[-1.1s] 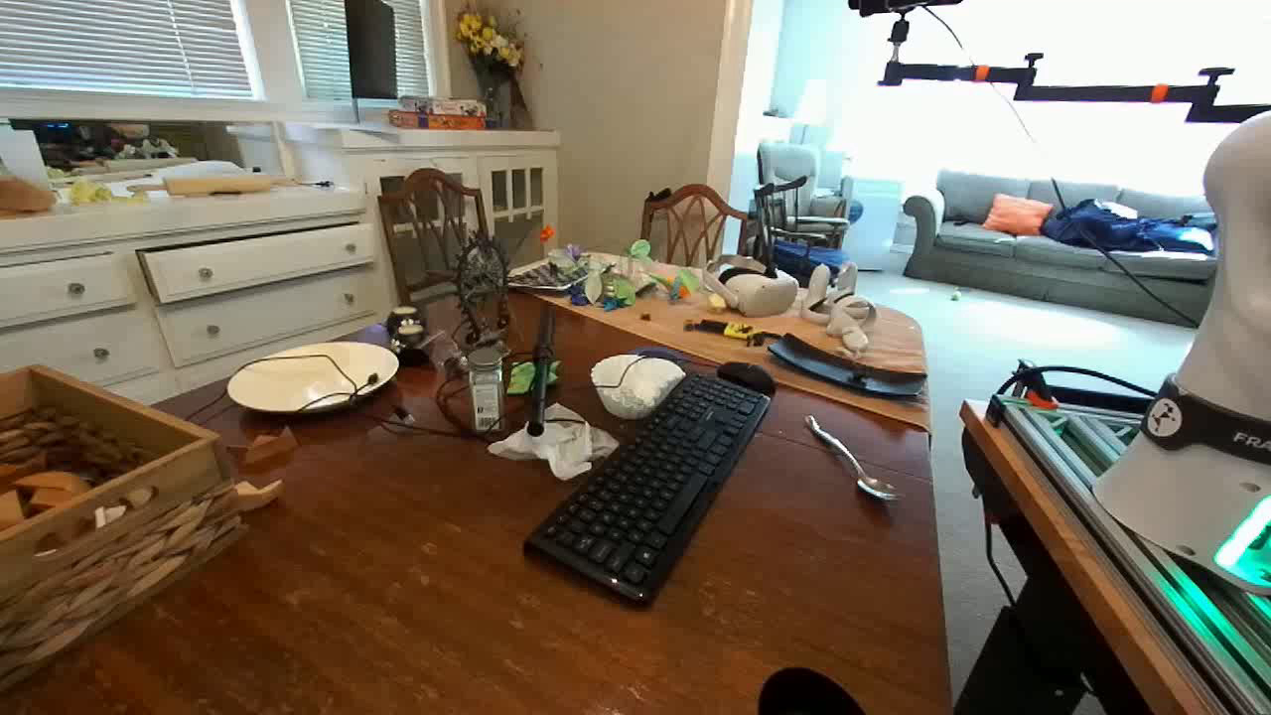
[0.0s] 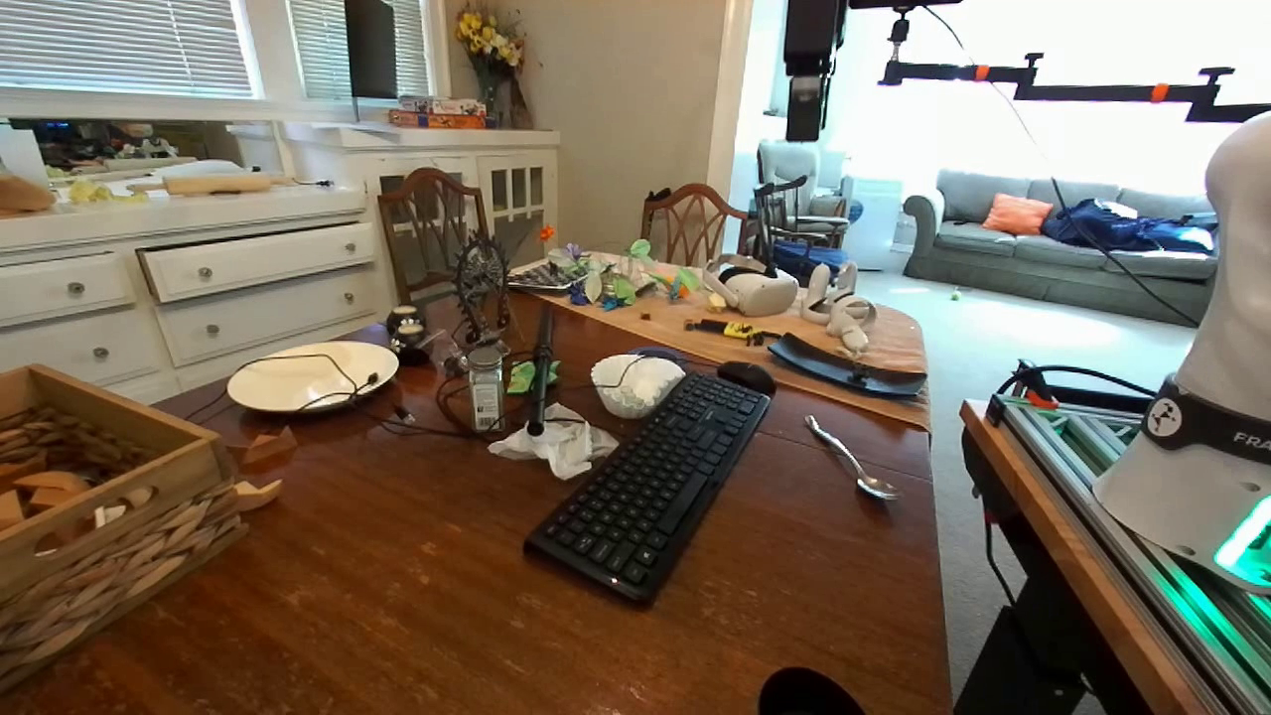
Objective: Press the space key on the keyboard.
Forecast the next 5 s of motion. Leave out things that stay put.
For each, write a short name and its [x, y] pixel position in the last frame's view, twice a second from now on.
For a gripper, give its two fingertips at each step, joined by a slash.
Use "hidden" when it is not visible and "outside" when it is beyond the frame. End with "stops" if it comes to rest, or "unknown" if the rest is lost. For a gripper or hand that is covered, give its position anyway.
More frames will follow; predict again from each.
gripper: [807, 131]/[799, 143] [796, 238]/[787, 252] [788, 302]/[788, 302] [792, 325]/[792, 326] [771, 335]/[771, 336] [747, 414]/[746, 415] [722, 450]/[722, 450] [712, 480]/[711, 481] [709, 486]/[709, 487] stops

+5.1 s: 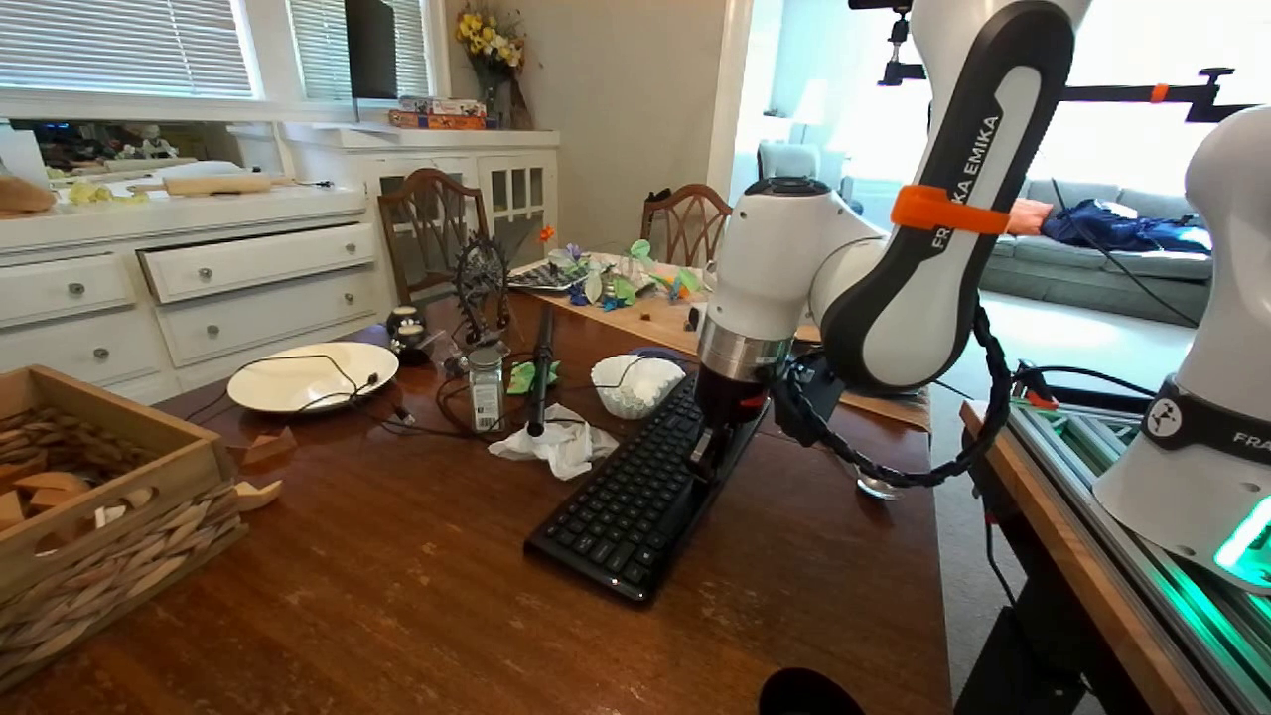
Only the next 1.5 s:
gripper: [702, 491]/[701, 491] [698, 489]/[697, 489] [707, 469]/[703, 476] [761, 411]/[741, 446]

